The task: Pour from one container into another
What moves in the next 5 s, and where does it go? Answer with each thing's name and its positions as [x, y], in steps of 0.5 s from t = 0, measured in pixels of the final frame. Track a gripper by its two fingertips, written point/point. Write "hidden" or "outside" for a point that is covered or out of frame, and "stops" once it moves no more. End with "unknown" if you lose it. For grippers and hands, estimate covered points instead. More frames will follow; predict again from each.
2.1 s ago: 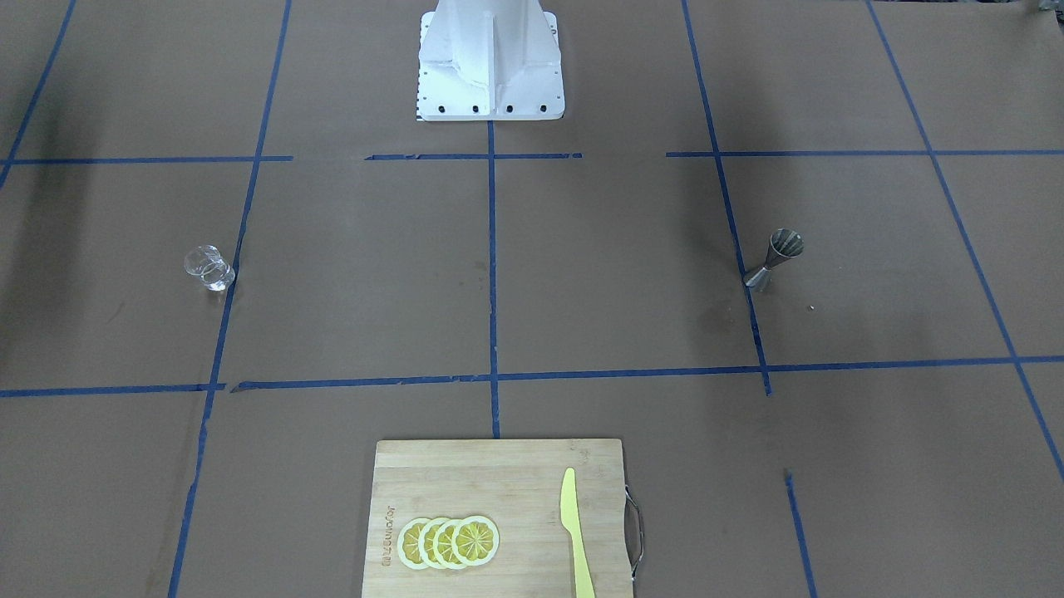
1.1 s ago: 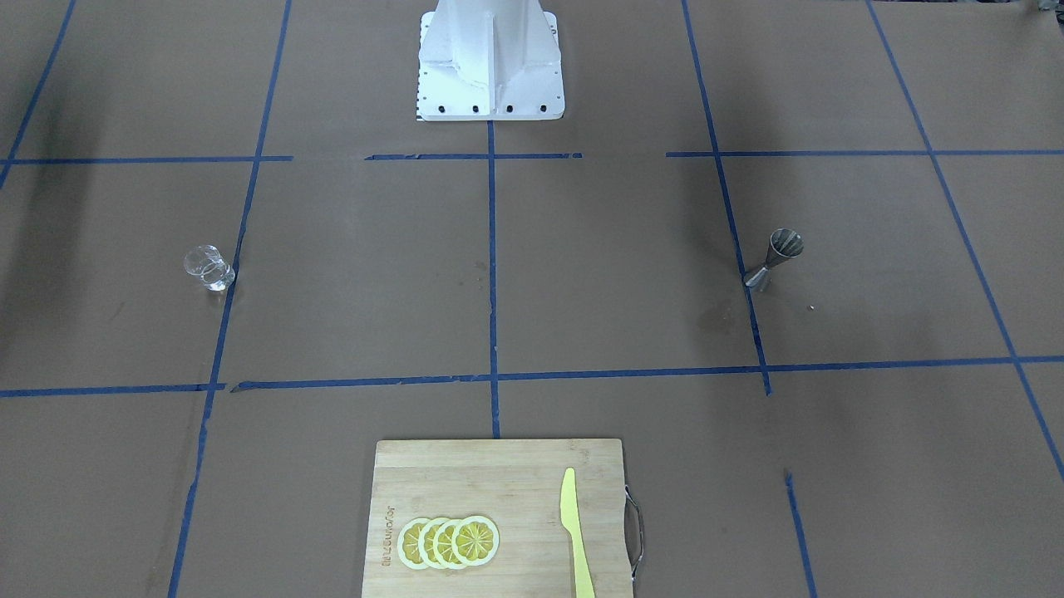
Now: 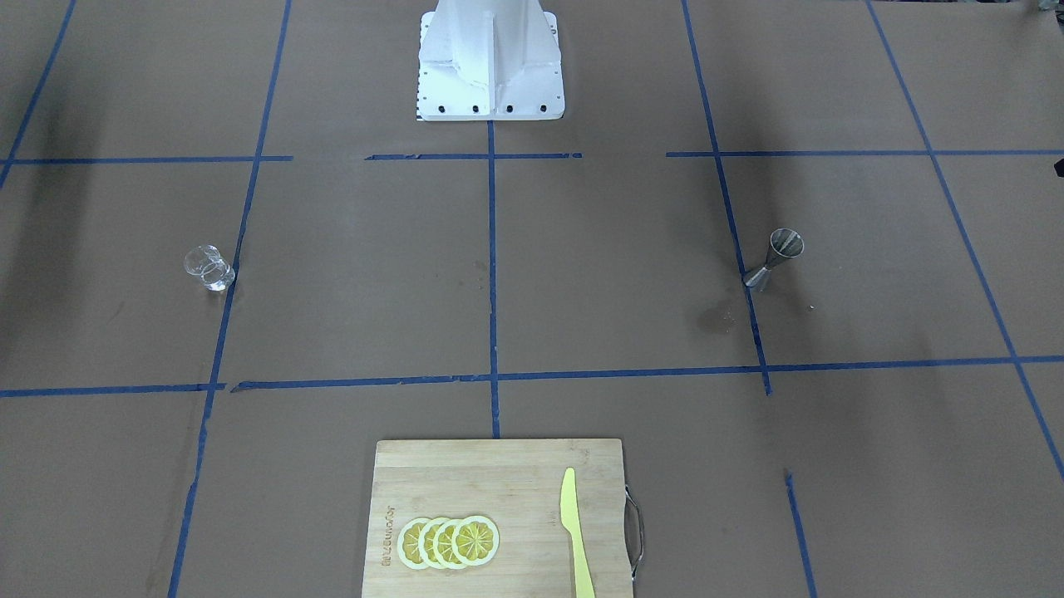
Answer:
robot's left gripper: outside/[1059, 175] [1024, 216]/[971, 196] [913, 209]/[858, 193] [872, 206]/[816, 194] [860, 202]/[798, 195] [833, 199]/[773, 195] [818, 211]/[762, 208] [819, 223]/[764, 222] [813, 230]/[759, 230] [797, 244]/[743, 246] [786, 254]/[734, 256]

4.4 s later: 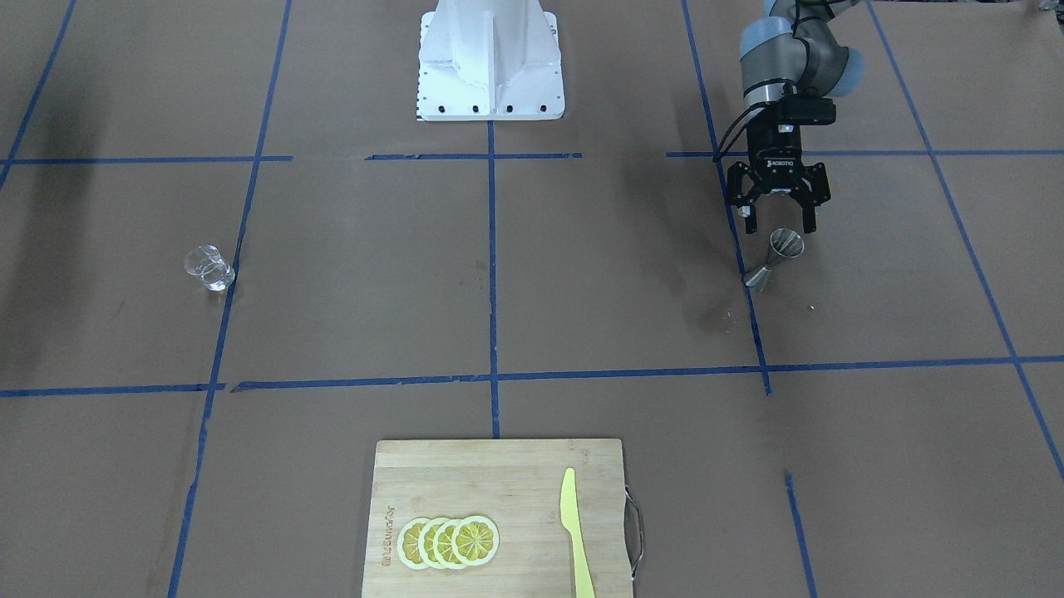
steel jigger: [775, 259] [775, 259] [775, 259] [775, 259] [775, 259] [775, 259] [775, 259] [777, 257] [780, 255] [779, 246] [766, 234]
robot's left gripper: [799, 242]/[745, 243] [787, 252]/[734, 254] [796, 262]/[745, 265] [799, 268]/[751, 270] [791, 272]/[755, 273] [788, 272]/[757, 273] [786, 272]/[758, 274] [780, 274]/[766, 275] [782, 272]/[769, 273] [783, 261]/[769, 260] [771, 250]/[758, 249]

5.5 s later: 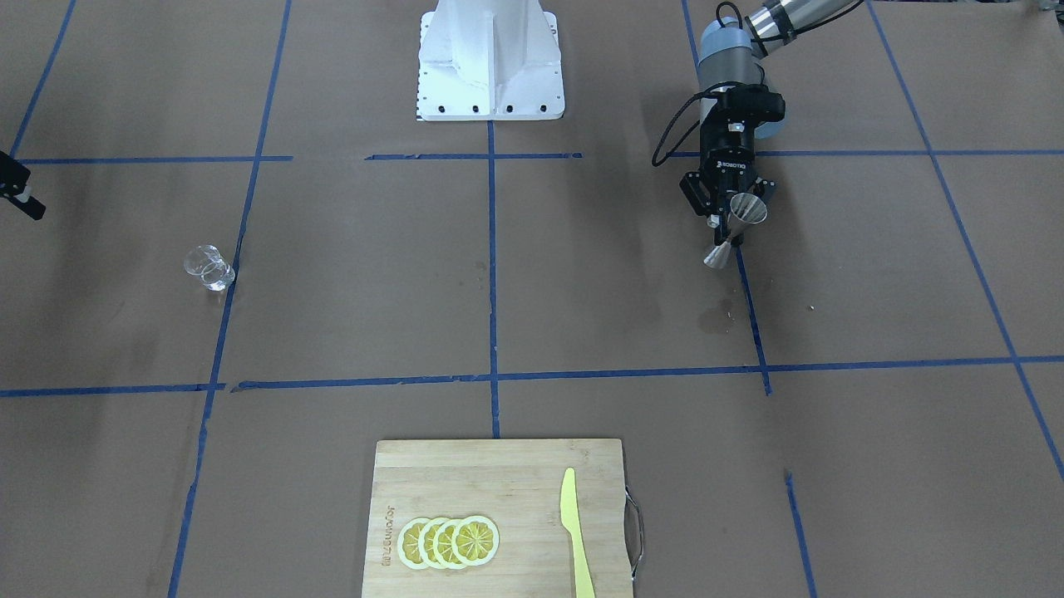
steel jigger: [735, 229] [710, 225] [691, 224] [674, 223] [653, 220] [634, 217] [631, 215] stops
robot's left gripper: [738, 246]/[724, 245] [714, 244]/[700, 242] [698, 243]/[684, 241] [678, 242]/[663, 239] [653, 237]/[639, 233] [637, 236]/[623, 232] [630, 231]/[617, 228] stops
robot's right gripper: [26, 224]/outside [171, 218]/[112, 238] [210, 222]/[149, 238] [239, 222]/[176, 233] [257, 210]/[195, 219] [246, 216]/[184, 221] [244, 232]/[182, 235] [249, 241]/[188, 243] [256, 247]/[196, 248] [254, 263]/[193, 263] [251, 279]/[191, 277]

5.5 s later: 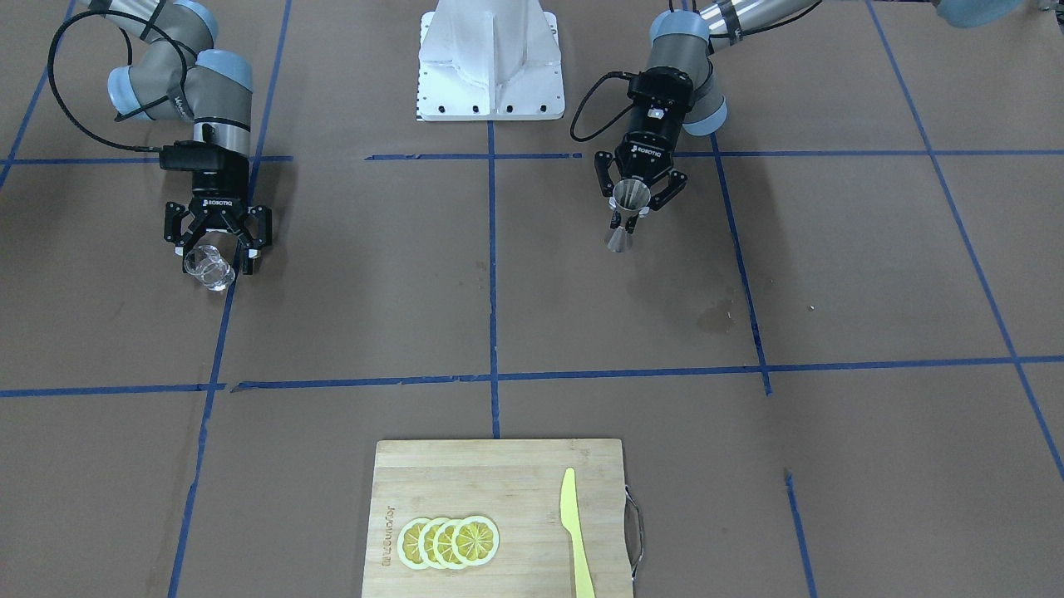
steel jigger: [627, 213] [626, 213] [625, 212] [625, 211] [621, 210] [613, 210] [585, 207] [544, 203] [509, 202] [489, 204] [483, 204]
small clear glass cup: [210, 267] [210, 267] [213, 267] [219, 266] [245, 253] [284, 232] [327, 201] [374, 164] [407, 131] [412, 112] [411, 124]
robot's left gripper: [629, 232]/[615, 228] [629, 232]/[615, 228] [628, 231]/[614, 227] [628, 230]/[614, 226] [625, 230]/[611, 226] [620, 230]/[606, 226] [586, 225]/[573, 220] [546, 220]/[533, 215] [509, 221]/[497, 215] [494, 222]/[482, 217] [491, 222]/[479, 216]
robot's right gripper: [247, 285]/[191, 282] [247, 288]/[195, 286] [242, 291]/[197, 289] [236, 293]/[204, 292] [254, 290]/[222, 290] [300, 273]/[266, 275] [354, 222]/[318, 228] [400, 182]/[364, 191] [441, 147]/[404, 159] [440, 125]/[400, 136] [433, 138]/[392, 148]

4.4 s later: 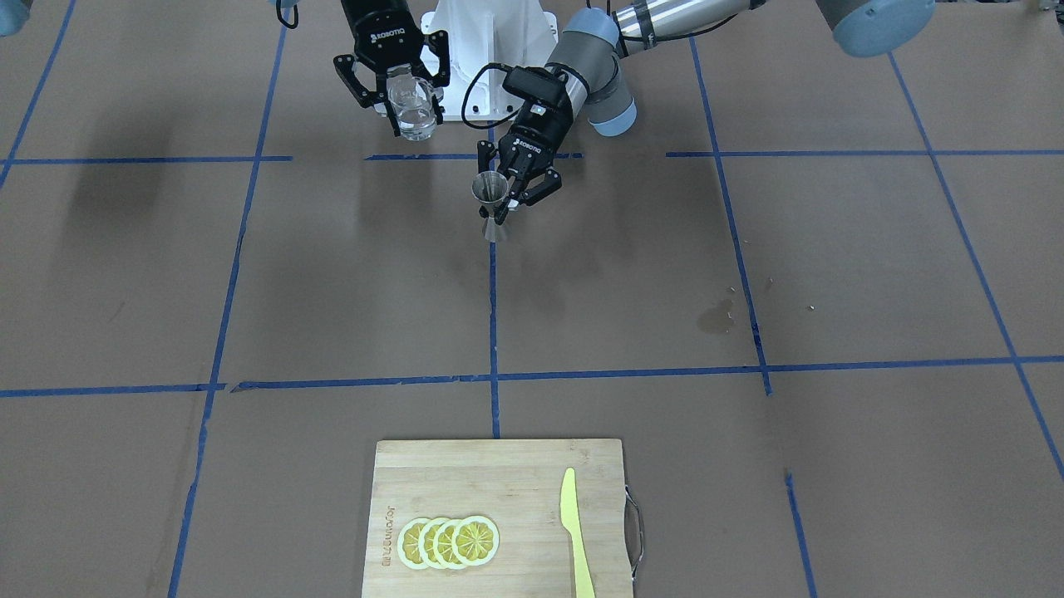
steel jigger: [490, 204] [485, 204] [479, 204] [471, 205] [464, 206] stops
small clear glass cup: [412, 110] [411, 121] [411, 133] [420, 138] [429, 143] [430, 145] [430, 147] [427, 148] [424, 149] stops
robot's left gripper: [495, 222]/[483, 217] [492, 222]/[480, 217] [482, 223]/[470, 218] [471, 224]/[460, 218] stops
robot's right gripper: [441, 125]/[402, 137] [433, 134]/[392, 144] [436, 155]/[394, 162] [446, 160]/[405, 165] [450, 167]/[410, 170] [449, 171]/[411, 172] [445, 173]/[409, 173] [441, 175]/[408, 173] [435, 179]/[403, 176] [428, 182]/[398, 178] [425, 183]/[396, 178]

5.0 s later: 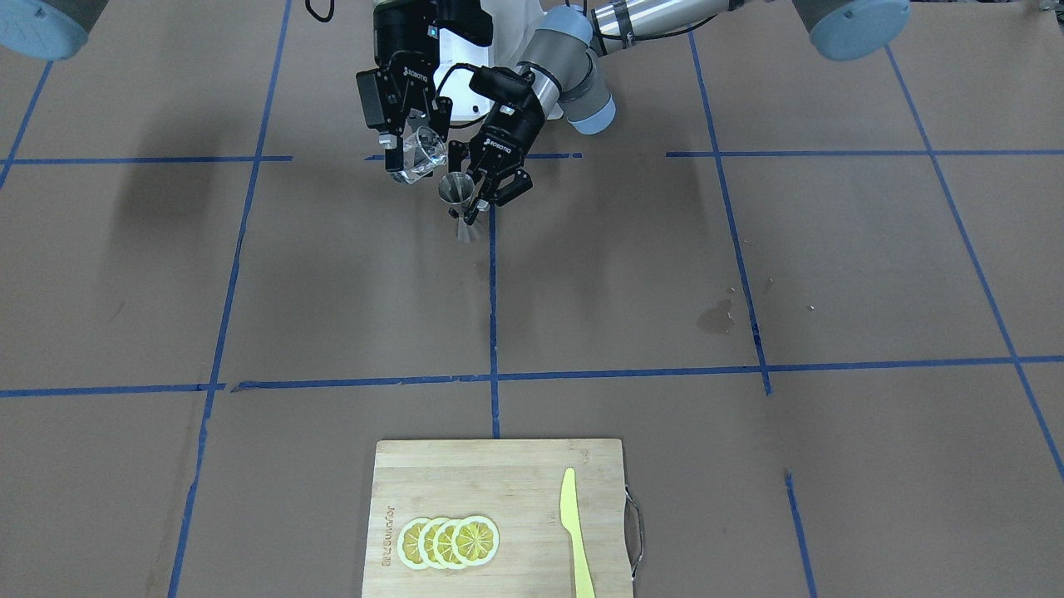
robot's right gripper: [425, 183]/[396, 178] [418, 181]/[391, 175] [413, 181]/[388, 174] [410, 182]/[386, 175] [407, 180]/[384, 172] [410, 175]/[389, 166] [410, 174]/[390, 165] [411, 172]/[394, 163] stops

